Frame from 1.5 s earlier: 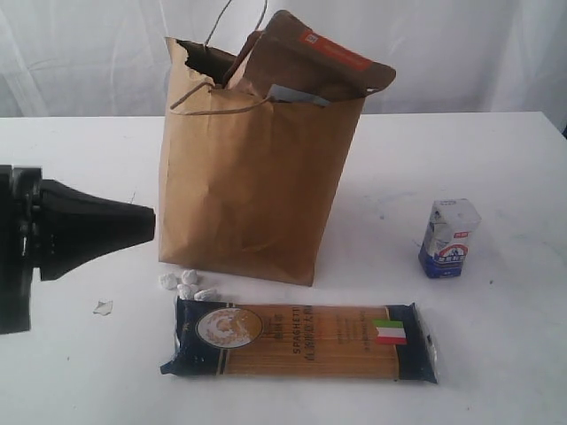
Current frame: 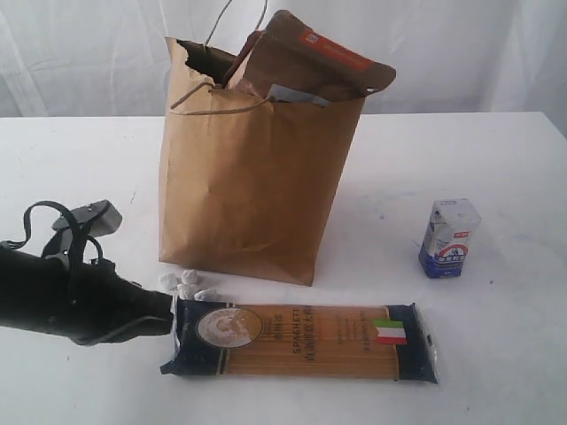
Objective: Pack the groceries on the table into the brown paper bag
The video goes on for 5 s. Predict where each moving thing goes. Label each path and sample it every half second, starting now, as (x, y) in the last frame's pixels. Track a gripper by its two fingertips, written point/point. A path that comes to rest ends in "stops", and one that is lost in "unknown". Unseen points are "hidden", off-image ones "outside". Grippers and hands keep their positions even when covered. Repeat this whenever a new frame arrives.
spaghetti packet: (301, 341) (301, 341) (301, 341) (301, 341) (301, 341) (302, 338) (297, 338) (287, 343) (234, 336) (151, 357) (73, 205)
robot's left gripper: (168, 321)/(170, 321) (229, 291)/(229, 295) (260, 313)/(275, 393) (305, 291)/(318, 367) (302, 308)/(315, 381) (304, 318)/(312, 360) (301, 297)/(308, 332) (302, 311)/(306, 350) (247, 316)/(249, 359) (187, 346)/(194, 392) outside

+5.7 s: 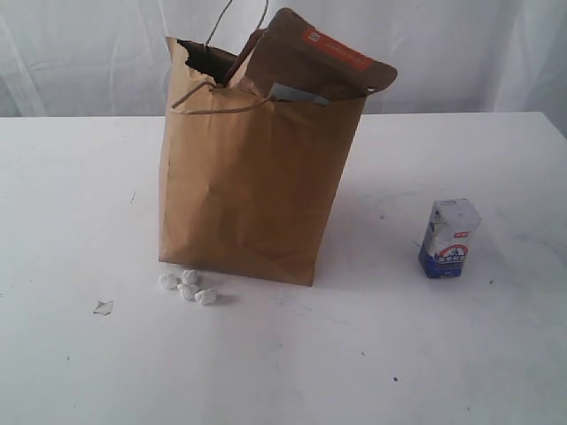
spaghetti packet: hidden (39, 102) (49, 51) hidden hidden (158, 50) (176, 37) (170, 23) (203, 17) (226, 22) (238, 30)
robot's left gripper: outside (35, 19)/(76, 1) outside outside outside outside outside outside outside outside outside

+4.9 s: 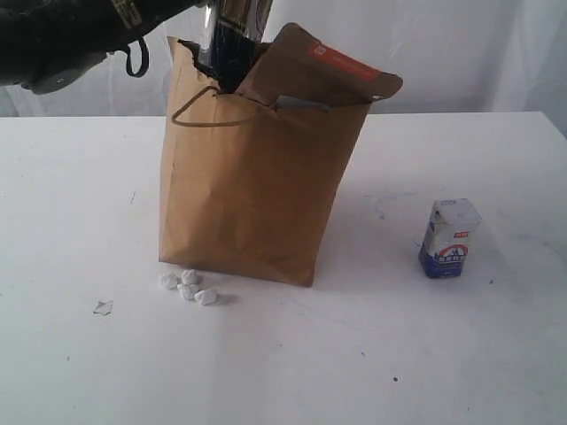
spaghetti packet: (235, 31) (250, 28) (292, 51) (419, 158) (439, 172) stops
brown paper bag: (254, 176) (252, 176) (255, 174) (272, 168) stops
brown pouch with orange label: (312, 88) (307, 84) (316, 81) (367, 80) stops
robot's right gripper: outside outside outside outside outside outside (541, 86)/(541, 86) (468, 173)/(468, 171) (418, 139)/(443, 116) (422, 116)/(456, 114) (405, 167)/(433, 170)

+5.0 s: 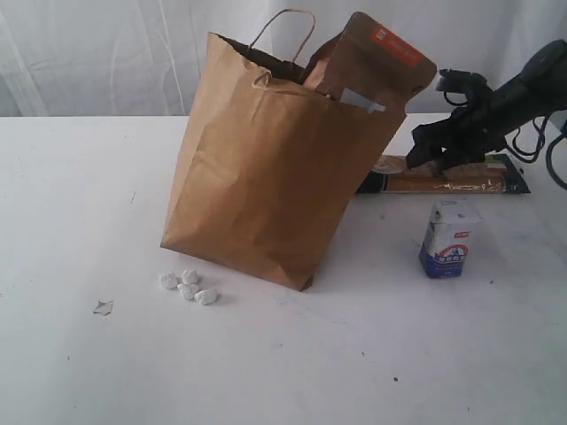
spaghetti packet: (439, 174) (439, 174) (439, 174) (438, 179) (431, 198) (427, 205) (427, 205) (427, 205) (430, 201) (468, 158) (498, 78)
robot's right gripper: (405, 167)/(433, 170) (415, 148)/(443, 147) (421, 151)/(450, 150) (421, 158)/(450, 156) (413, 191)/(434, 192) (389, 166)/(408, 148) (386, 202)/(398, 159) (388, 223)/(397, 180) (394, 210)/(399, 191) (500, 127)/(518, 123) outside

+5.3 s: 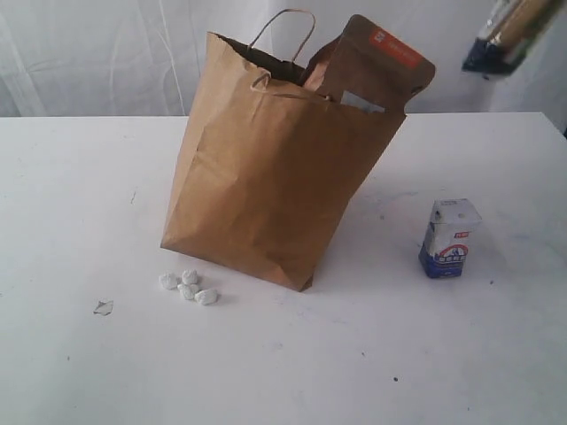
spaghetti packet: (516, 30) (369, 19) (314, 17) (320, 23) (327, 28) (331, 31) (332, 32) (330, 35) (327, 37) (332, 42) (330, 44)
brown pouch with orange label: (363, 81) (363, 81) (364, 81) (365, 83) (366, 84) (369, 86) (372, 89) (371, 89) (368, 89) (362, 93) (361, 96)
robot's right gripper: outside outside outside outside outside outside outside outside outside outside/(369, 0) (325, 7)/(341, 14)

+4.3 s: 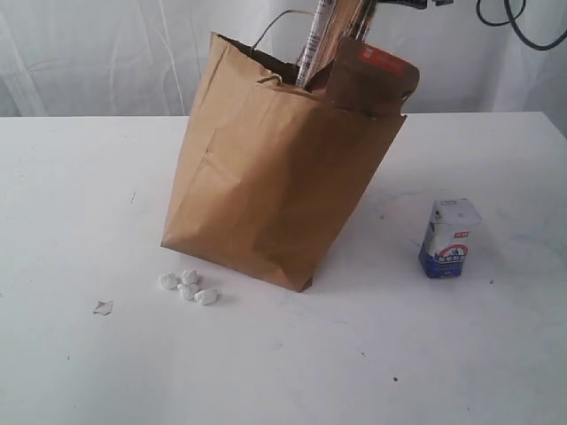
spaghetti packet: (333, 41) (331, 43) (325, 43) (316, 42) (300, 47) (259, 55) (254, 55) (245, 52) (234, 48) (213, 48) (180, 53)
brown paper bag: (272, 169) (271, 169) (269, 169) (267, 170) (251, 180) (218, 196) (214, 197) (212, 197) (211, 197) (214, 200) (219, 204)
brown pouch with orange label: (363, 91) (362, 94) (358, 96) (354, 96) (337, 106) (301, 121) (297, 122) (295, 120) (293, 118) (296, 118) (306, 120)
small white lump: (168, 281) (168, 281) (168, 281) (168, 281) (160, 288) (142, 305) (139, 309) (137, 310) stops
small white lump: (189, 277) (189, 277) (189, 277) (189, 277) (179, 287) (158, 308) (155, 311) (154, 313) stops
small white lump: (188, 291) (188, 291) (188, 291) (188, 291) (183, 300) (171, 317) (168, 319) (167, 321) stops
small white lump: (206, 297) (206, 297) (206, 297) (206, 297) (201, 303) (191, 317) (189, 321) stops
robot's right gripper: outside outside/(350, 10) (330, 10)/(345, 18) outside (303, 0)/(318, 12) (259, 17)/(271, 25) (256, 11)/(268, 20) outside/(261, 8) outside outside (162, 1)/(177, 1)

